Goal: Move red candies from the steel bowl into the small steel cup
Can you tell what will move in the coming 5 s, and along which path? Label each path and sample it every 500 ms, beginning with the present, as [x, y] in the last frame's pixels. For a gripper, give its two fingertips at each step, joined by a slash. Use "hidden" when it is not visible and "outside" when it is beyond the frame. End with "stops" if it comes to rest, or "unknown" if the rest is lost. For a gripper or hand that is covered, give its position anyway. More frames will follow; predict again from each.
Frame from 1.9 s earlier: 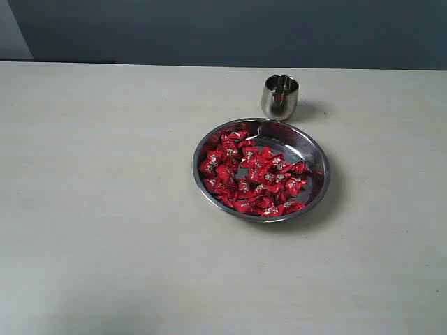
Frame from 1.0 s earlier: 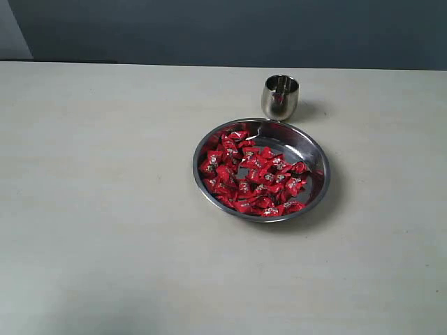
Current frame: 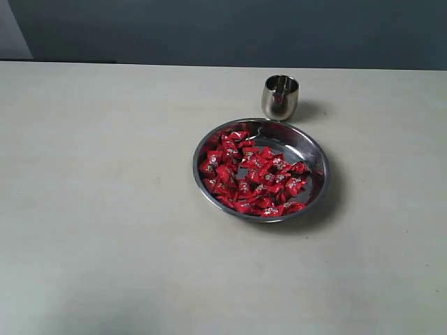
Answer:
red wrapped candy: [263, 164] [263, 164] [263, 164] [263, 164] [263, 164] [264, 161] [266, 158] [274, 119] [281, 63] [280, 71] hidden
robot's right gripper: outside [286, 134]/[308, 125] [276, 164]/[296, 154] [268, 162]/[288, 153] [265, 162]/[286, 153] [264, 161]/[285, 152] [269, 168]/[280, 163] [278, 135]/[279, 134] [276, 55]/[277, 55] [275, 64]/[276, 64] [278, 78]/[287, 75]

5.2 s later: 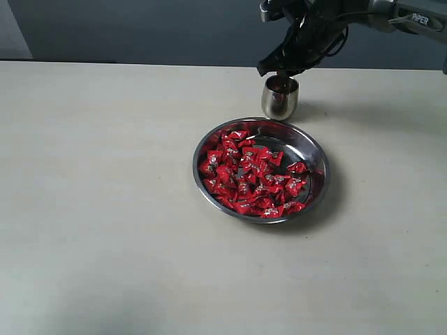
red wrapped candy: [272, 158] [272, 158] [271, 159] [270, 160] [266, 135] [265, 104] [280, 71] [284, 82] [281, 87] [281, 89] hidden
robot's right gripper: [277, 79]/[288, 74] [269, 99]/[279, 94] [265, 144]/[278, 137] [258, 162]/[270, 156] [261, 163]/[268, 159] [258, 104]/[266, 100] [281, 72]/[289, 68] [283, 80]/[293, 75] [277, 84]/[295, 75] [282, 98]/[300, 90] [247, 136]/[263, 130]

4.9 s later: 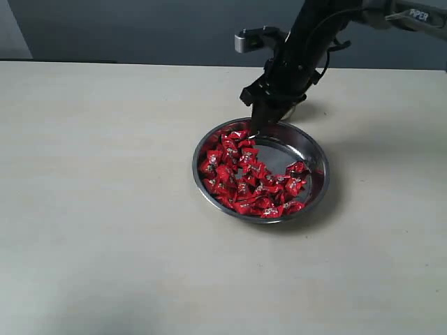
red wrapped candy: [249, 154] [249, 154] [247, 153] [258, 125] [266, 109] [273, 99] [279, 90] hidden hidden hidden hidden
robot's right gripper: [250, 126]/[266, 120] [246, 161]/[261, 155] [245, 155]/[248, 154] [254, 136]/[254, 136] [259, 76]/[259, 75] [283, 65]/[283, 64] [282, 65]/[289, 62] [253, 119]/[265, 112] [254, 147]/[268, 141] [246, 171]/[261, 165] [250, 175]/[263, 168]

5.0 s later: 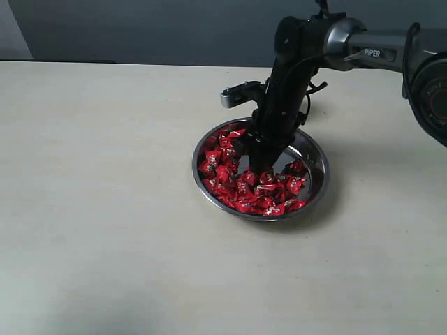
red wrapped candy: [267, 177] [267, 173] [265, 147] [271, 158] [276, 152] [271, 152] [273, 134] [277, 111] [281, 89] hidden hidden
red wrapped candy: [258, 166] [260, 164] [260, 142] [258, 155] [257, 157] stops
robot's right gripper: [250, 175]/[263, 168] [255, 171]/[262, 167] [252, 144]/[259, 140] [257, 150]/[270, 141] [262, 154]/[276, 144] [266, 151]/[267, 150] [259, 105]/[259, 105] [285, 68]/[285, 68] [281, 61]/[286, 59] [252, 121]/[265, 113] [245, 154]/[258, 146]

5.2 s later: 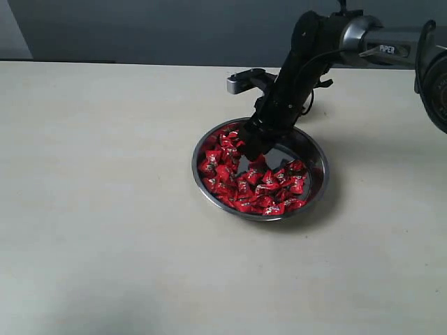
red wrapped candy: [257, 161] [255, 160] [254, 157] [258, 138] [272, 90] [282, 79] [283, 87] [281, 89] [281, 89] hidden hidden
robot's right gripper: [245, 159]/[258, 152] [252, 155]/[253, 154] [252, 157]/[253, 157] [253, 142]/[253, 141] [264, 88]/[264, 88] [289, 69]/[289, 69] [279, 85]/[288, 81] [282, 89]/[293, 84] [274, 140]/[283, 137] [281, 158]/[298, 151] [284, 170]/[301, 163]

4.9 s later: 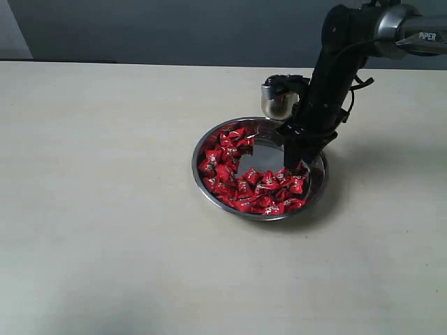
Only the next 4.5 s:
red wrapped candy: [295, 166] [294, 161] [287, 136] [280, 111] [278, 97] [280, 91] [282, 85] [282, 84] hidden hidden
robot's right gripper: [285, 169]/[301, 162] [284, 175]/[300, 168] [289, 168]/[292, 167] [281, 140]/[284, 139] [275, 78]/[278, 76] [276, 74]/[279, 73] [279, 72]/[282, 71] [285, 80]/[291, 77] [265, 122]/[279, 116] [248, 141]/[262, 134]

